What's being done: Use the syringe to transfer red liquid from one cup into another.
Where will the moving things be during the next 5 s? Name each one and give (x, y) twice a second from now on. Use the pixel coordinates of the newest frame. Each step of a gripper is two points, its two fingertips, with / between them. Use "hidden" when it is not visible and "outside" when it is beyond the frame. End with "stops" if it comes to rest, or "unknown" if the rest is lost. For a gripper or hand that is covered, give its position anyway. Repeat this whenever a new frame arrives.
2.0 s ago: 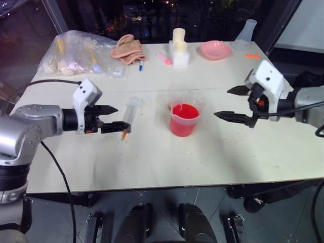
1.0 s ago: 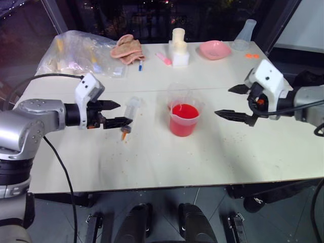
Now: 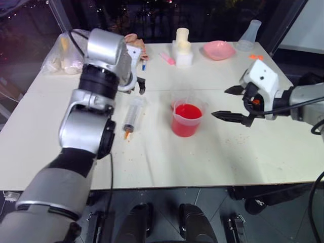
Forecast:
clear syringe with orange tip: (133, 113) (134, 113) (134, 113) (134, 113) (135, 102) (136, 77) (176, 28) (204, 59) (200, 86) (199, 87) (198, 88)
left gripper: (142, 93)/(123, 91) (142, 104)/(123, 103) (142, 108)/(126, 107) (141, 111)/(129, 110) (142, 100)/(130, 100) (143, 71)/(130, 72) (188, 20)/(170, 21) (217, 58)/(197, 51) (212, 87)/(196, 78) (210, 88)/(194, 79) (209, 88)/(193, 80)
right gripper: (211, 113)/(224, 92) (211, 114)/(226, 93) (212, 114)/(228, 93) (214, 114)/(230, 94) (216, 113)/(232, 93) (216, 111)/(234, 91) (222, 85)/(247, 67) (229, 81)/(257, 66) (228, 60)/(257, 53) (212, 67)/(238, 62) (202, 67)/(226, 62)

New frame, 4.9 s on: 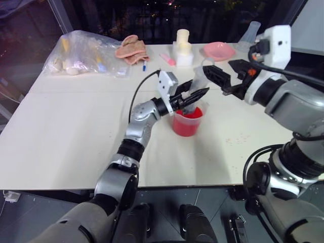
clear syringe with orange tip: (198, 88) (196, 89) (194, 90) (195, 87) (195, 85) (196, 81) (198, 70) (185, 31) (188, 46) (187, 56) (186, 57)
left gripper: (210, 88)/(193, 79) (208, 89)/(192, 81) (206, 89)/(190, 82) (206, 87)/(190, 80) (207, 86)/(190, 79) (207, 83)/(191, 76) (209, 72)/(192, 66) (198, 25)/(178, 25) (199, 44)/(182, 40) (197, 55)/(181, 51) (197, 56)/(181, 52)
right gripper: (202, 67)/(228, 62) (202, 67)/(219, 63) (201, 66)/(210, 64) (201, 61)/(208, 59) (202, 57)/(209, 55) (201, 55)/(213, 52) (199, 54)/(224, 48) (214, 46)/(240, 41) (197, 41)/(223, 35) (183, 34)/(209, 29) (185, 30)/(209, 30)

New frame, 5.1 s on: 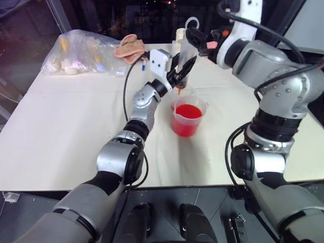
clear syringe with orange tip: (186, 57) (185, 57) (184, 58) (185, 61) (185, 64) (184, 63) (177, 46) (162, 46) (142, 91) (133, 119) (134, 117)
left gripper: (197, 56)/(181, 52) (196, 56)/(180, 53) (195, 57)/(179, 54) (195, 59)/(179, 55) (196, 61)/(180, 57) (194, 58)/(178, 55) (187, 39)/(170, 40) (169, 38)/(153, 42) (148, 88)/(136, 88) (141, 117)/(127, 115) (137, 107)/(118, 105)
right gripper: (186, 30)/(210, 31) (188, 26)/(204, 27) (188, 28)/(196, 25) (187, 34)/(195, 31) (186, 39)/(194, 37) (189, 43)/(198, 40) (205, 46)/(221, 42) (216, 63)/(235, 59) (218, 85)/(236, 76) (212, 90)/(229, 80) (209, 92)/(225, 81)

